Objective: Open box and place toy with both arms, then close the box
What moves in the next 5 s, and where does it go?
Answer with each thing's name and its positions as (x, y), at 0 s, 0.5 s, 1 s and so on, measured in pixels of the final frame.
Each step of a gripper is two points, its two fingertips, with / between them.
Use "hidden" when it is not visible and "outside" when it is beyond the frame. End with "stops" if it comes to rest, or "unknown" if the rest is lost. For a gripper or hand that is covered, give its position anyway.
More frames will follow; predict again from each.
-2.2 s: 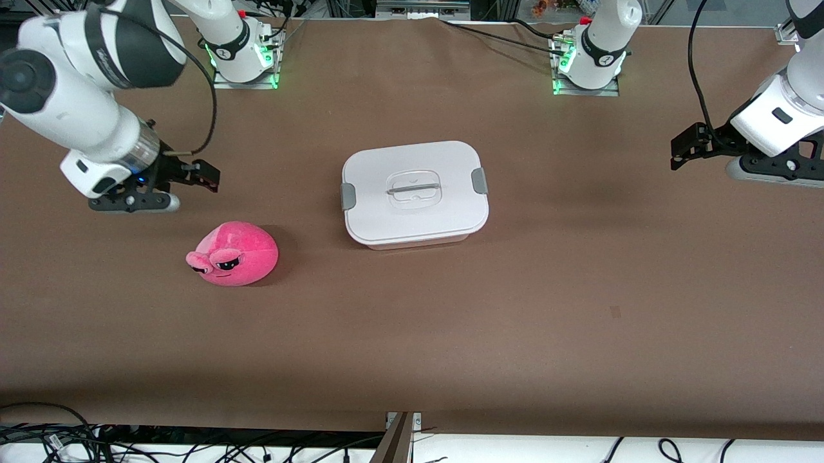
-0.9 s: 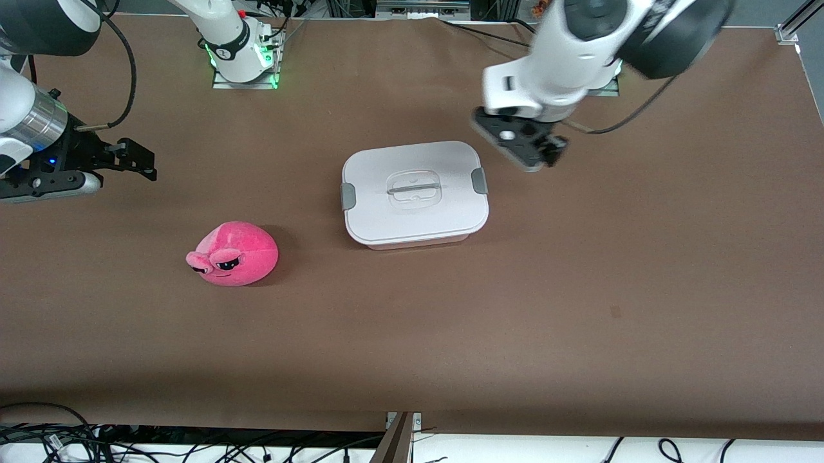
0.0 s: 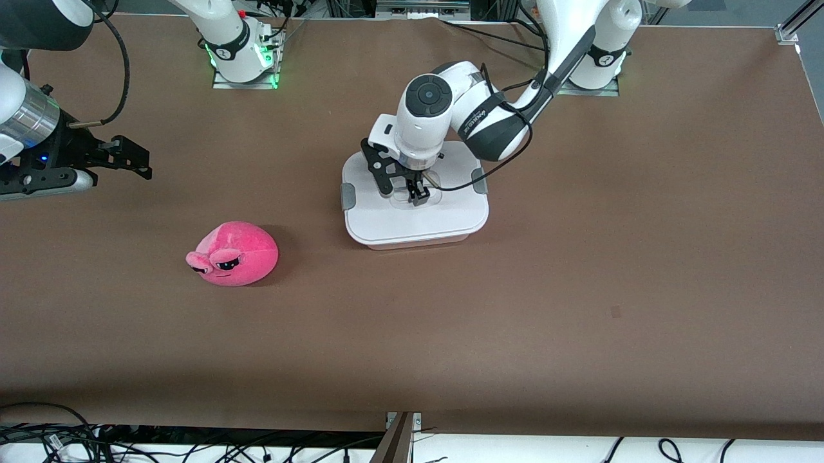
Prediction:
white box lid with grey latches: (415, 192) (419, 177) (424, 162) (530, 146) (666, 162) (704, 190) (700, 192) (698, 192) stops
pink plush toy: (234, 253) (234, 253) (234, 253) (234, 253) (235, 253) (236, 254) (237, 257) (258, 239) (306, 209) (370, 184) (385, 192)
robot's left gripper: (401, 171)/(414, 200) (407, 183)/(410, 187) (413, 154)/(414, 157) (513, 130)/(515, 133) (675, 152)/(676, 156) (708, 186)/(709, 190) (700, 186)/(700, 190) (697, 186)/(697, 190) (694, 186)/(695, 190) stops
robot's right gripper: (98, 182)/(148, 176) (98, 181)/(148, 175) (101, 181)/(150, 175) (130, 196)/(175, 188) (183, 235)/(222, 226) (210, 245)/(236, 239) (220, 246)/(224, 245) (219, 235)/(222, 232) (295, 198)/(296, 195) (365, 161)/(365, 157) (380, 183)/(379, 180)

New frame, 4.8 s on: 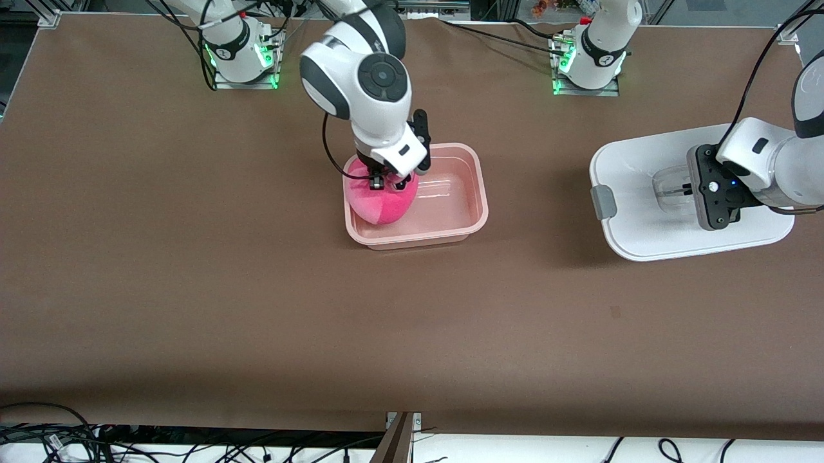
white box lid with grey latches: (691, 193) (691, 193) (691, 193) (691, 193) (691, 193) (667, 191) (551, 195) (448, 190) (421, 190) (417, 192) (414, 193)
pink plush toy: (381, 189) (394, 198) (409, 203) (425, 201) (429, 202) (429, 202) (429, 202) hidden hidden hidden hidden
robot's left gripper: (691, 186)/(692, 190) (690, 186)/(691, 190) (690, 186)/(691, 190) (690, 186)/(691, 190) (690, 186)/(691, 190) (669, 184)/(670, 187) (553, 189)/(553, 192) (435, 177)/(436, 180) (405, 178)/(405, 181) (408, 186)/(409, 188) (409, 190)/(410, 192)
robot's right gripper: (373, 177)/(373, 174) (390, 206)/(389, 196) (413, 220)/(417, 189) (426, 219)/(434, 188) (377, 206)/(395, 171) (245, 237)/(281, 203) (145, 199)/(193, 169) (84, 136)/(139, 125) (95, 146)/(147, 144) (86, 148)/(139, 147) (84, 149)/(138, 148)

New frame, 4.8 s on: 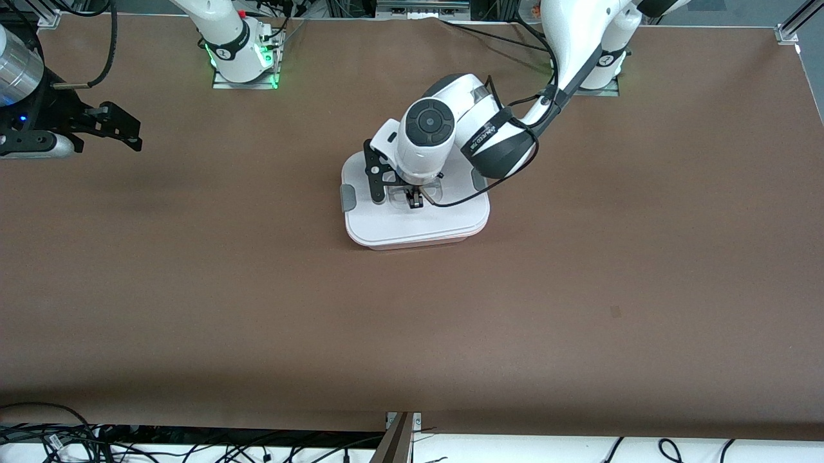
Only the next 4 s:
robot's left gripper: (409, 187)/(409, 190) (408, 189)/(409, 192) (408, 187)/(408, 190) (404, 183)/(404, 185) (408, 187)/(408, 189) (408, 186)/(409, 189) (409, 181)/(409, 184) (410, 176)/(413, 187) (470, 151)/(494, 187)

